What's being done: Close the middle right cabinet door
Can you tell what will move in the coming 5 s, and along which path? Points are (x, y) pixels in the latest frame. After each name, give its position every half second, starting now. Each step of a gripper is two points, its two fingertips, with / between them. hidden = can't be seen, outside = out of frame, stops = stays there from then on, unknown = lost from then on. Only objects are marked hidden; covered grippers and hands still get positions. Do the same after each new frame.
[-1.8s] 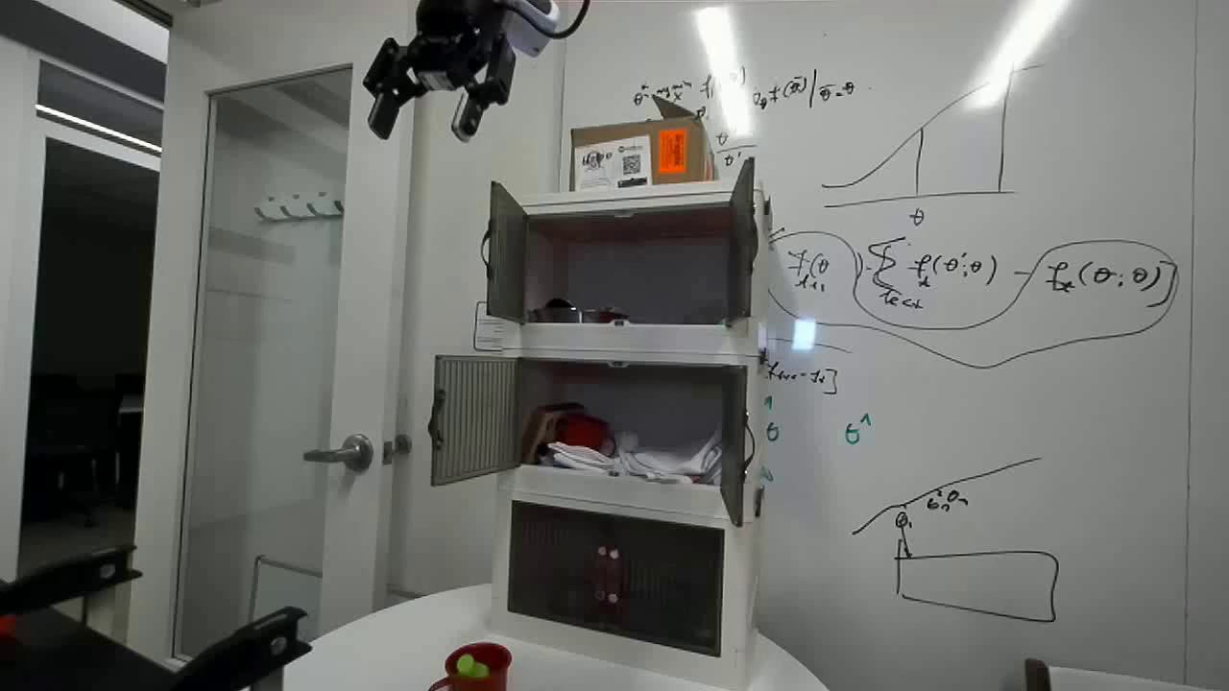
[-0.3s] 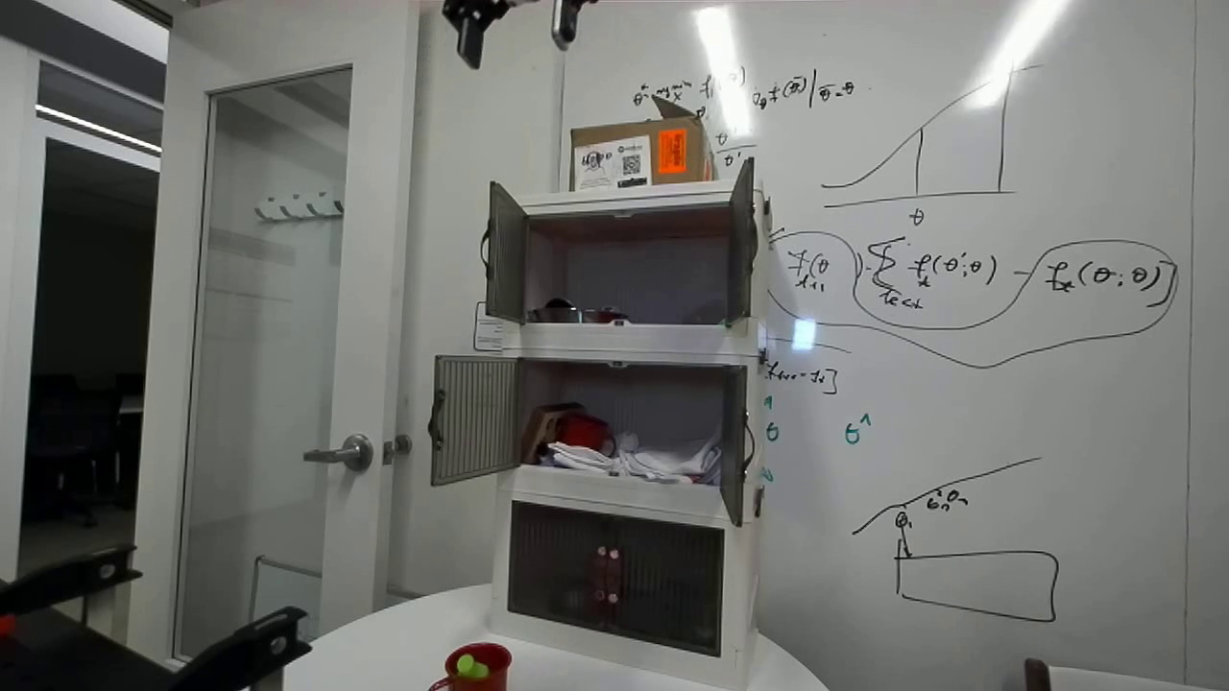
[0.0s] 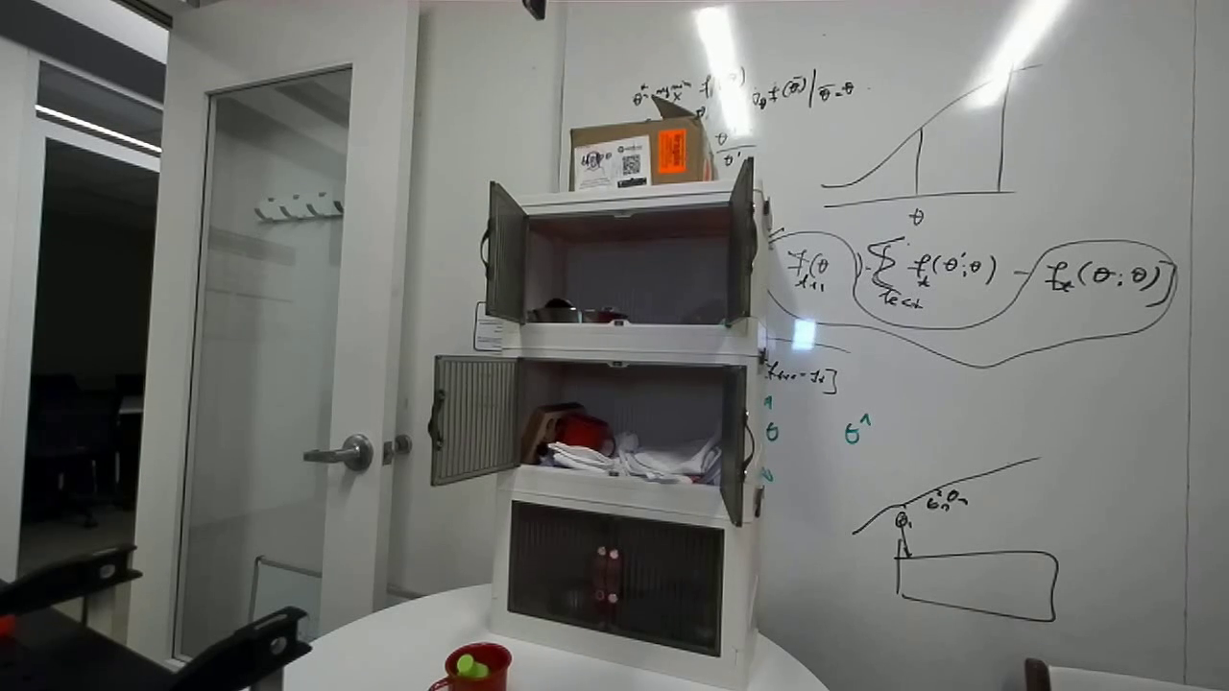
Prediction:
gripper: outside/(545, 14) (680, 13)/(594, 42) (692, 95)/(605, 118) (680, 235)/(600, 264) (616, 295)/(555, 308) (612, 298)/(553, 310) (618, 295)/(564, 306) (651, 331)/(598, 334) (714, 473)/(649, 463) (741, 532)/(674, 511) (763, 498)/(696, 485)

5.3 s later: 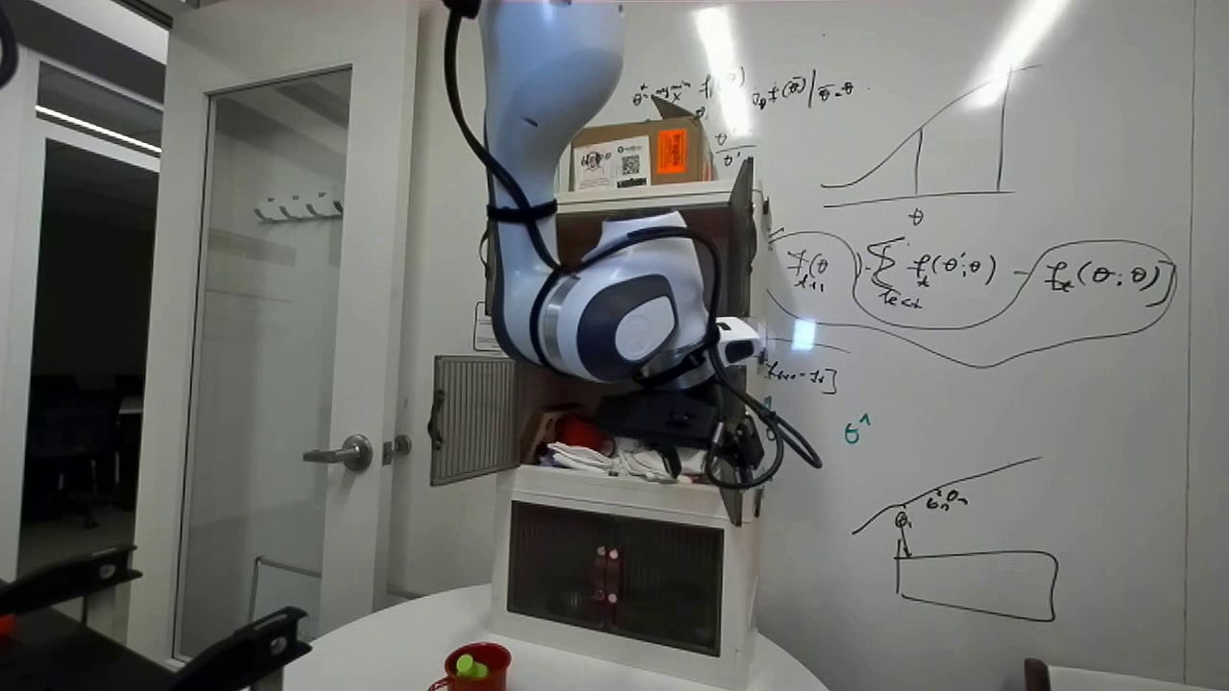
dark translucent cabinet door: (735, 440) (735, 440) (735, 440) (735, 440) (735, 440) (735, 440) (735, 440) (735, 440) (734, 440) (727, 440) (709, 438)
gripper: (744, 488)/(681, 476) (740, 475)/(679, 466) (740, 463)/(680, 455) (739, 437)/(681, 426) (727, 446)/(669, 434) (666, 454)/(613, 444) (681, 447)/(627, 438) (780, 422)/(719, 410) (787, 384)/(730, 373) (763, 391)/(709, 380) (729, 421)/(677, 409)

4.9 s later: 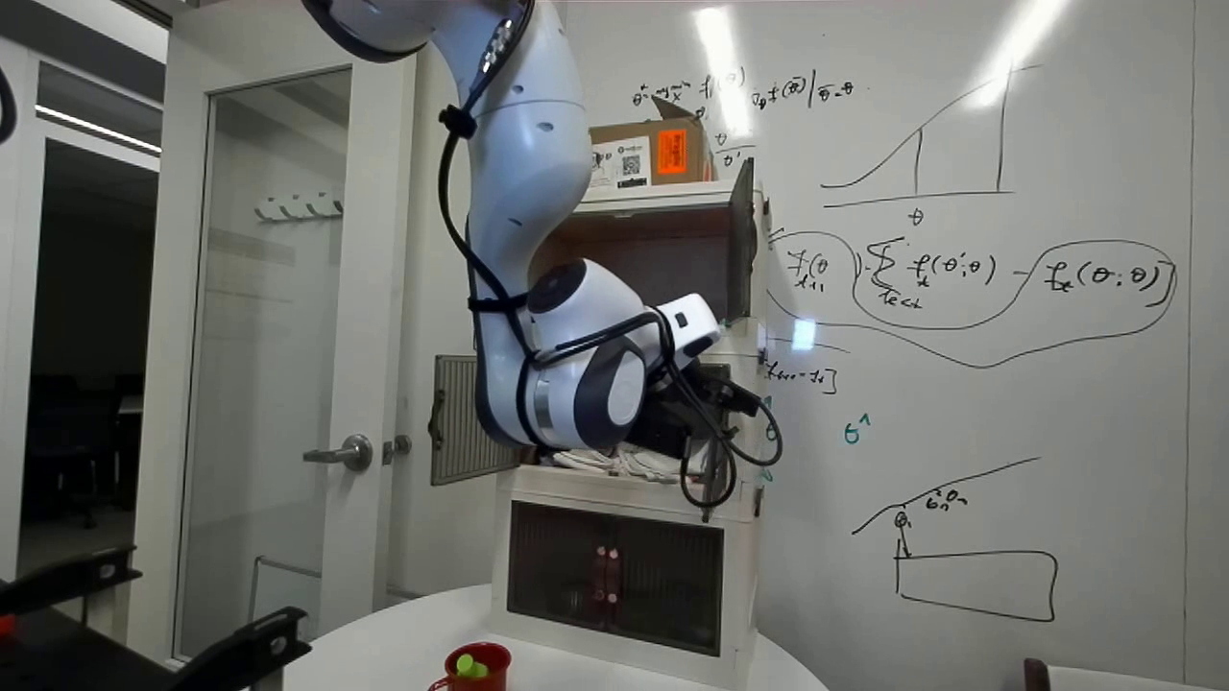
dark translucent cabinet door: (716, 440) (689, 433) (663, 426) stops
gripper: (742, 413)/(690, 402) (667, 433)/(616, 424) (603, 437)/(555, 433) (615, 476)/(566, 471) (650, 503)/(597, 503) (634, 441)/(585, 439) (649, 414)/(603, 411) (653, 418)/(609, 413) (655, 429)/(611, 423) (634, 519)/(585, 505) (580, 628)/(530, 594)

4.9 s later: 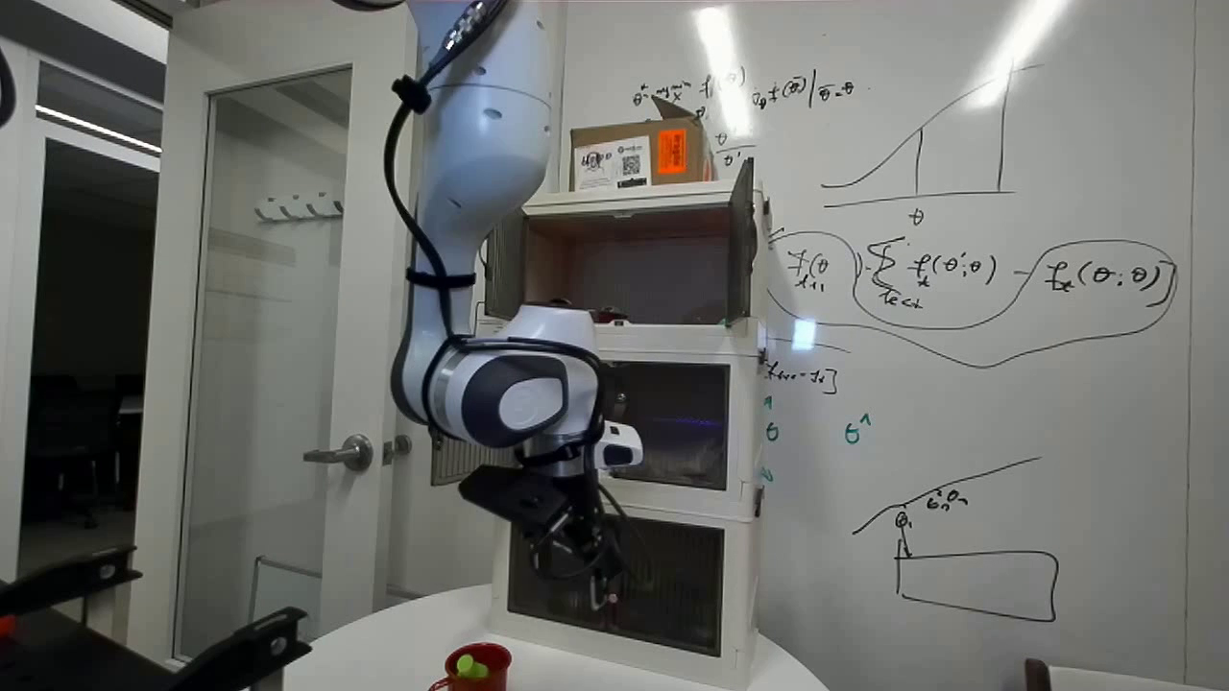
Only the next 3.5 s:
gripper: (600, 603)/(548, 576) (557, 625)/(507, 586) (551, 604)/(501, 567) (551, 604)/(501, 567) (564, 548)/(511, 521) (556, 412)/(505, 401) (582, 303)/(539, 302) (587, 269)/(544, 271)

